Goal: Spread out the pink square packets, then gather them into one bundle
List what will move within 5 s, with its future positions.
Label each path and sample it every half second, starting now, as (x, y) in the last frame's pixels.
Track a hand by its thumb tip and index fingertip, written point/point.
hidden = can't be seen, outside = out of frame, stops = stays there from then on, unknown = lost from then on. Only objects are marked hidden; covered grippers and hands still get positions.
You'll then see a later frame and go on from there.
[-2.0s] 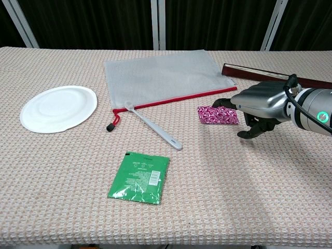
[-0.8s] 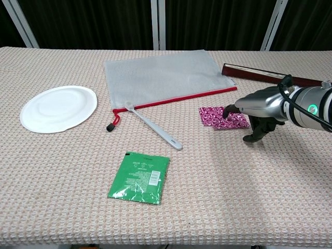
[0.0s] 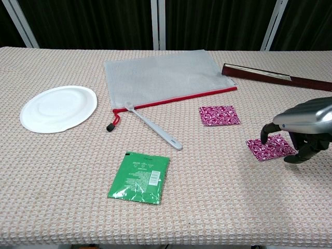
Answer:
pink patterned packet: (271, 147) (278, 153) stops
pink patterned packet: (220, 116) (220, 116) (220, 116) (220, 119) (223, 135) (228, 149) stops
silver and black robot hand: (285, 159)/(264, 142) (265, 131)/(241, 105) (242, 135)/(225, 109) (239, 144)/(220, 119) (246, 158)/(223, 133) (254, 170)/(227, 142) (250, 149)/(222, 116) (257, 117)/(229, 71) (251, 115)/(234, 78) (229, 128)/(218, 102) (226, 128)/(218, 107)

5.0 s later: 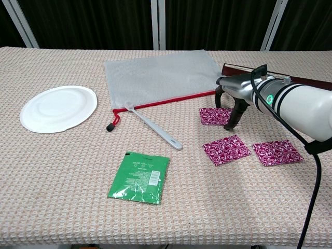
pink patterned packet: (219, 116) (221, 108) (261, 116) (276, 150) stops
silver and black robot hand: (226, 128)/(218, 107) (229, 118)/(225, 101) (274, 126)/(263, 106) (291, 158)/(277, 137) (290, 162)/(274, 140) (290, 162)/(271, 137) (286, 161)/(263, 134) (254, 153)/(231, 125) (232, 163)/(210, 134) (232, 163)/(214, 138) (234, 157)/(219, 134)

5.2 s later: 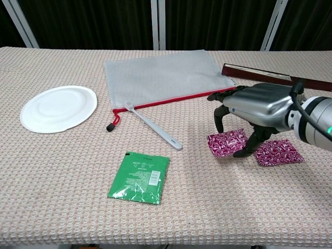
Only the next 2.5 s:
pink patterned packet: (228, 143) (266, 145) (274, 150) stops
silver and black robot hand: (234, 155)/(220, 132) (273, 156)/(259, 133) (280, 161)/(267, 138) (278, 162)/(263, 138) (282, 157)/(261, 127) outside

